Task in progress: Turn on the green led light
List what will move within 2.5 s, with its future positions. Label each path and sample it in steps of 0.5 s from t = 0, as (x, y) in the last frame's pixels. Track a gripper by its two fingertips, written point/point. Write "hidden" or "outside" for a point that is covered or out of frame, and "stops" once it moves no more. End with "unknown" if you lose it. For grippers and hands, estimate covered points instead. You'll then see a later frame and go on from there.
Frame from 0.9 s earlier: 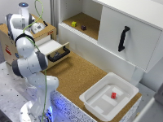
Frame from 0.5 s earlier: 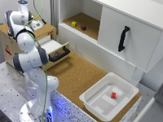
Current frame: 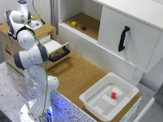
gripper: (23, 33)/(23, 33) (23, 34)/(23, 34) (22, 34)/(22, 34) (20, 32)/(20, 32) (21, 33)/(21, 33) (21, 34)/(21, 34)

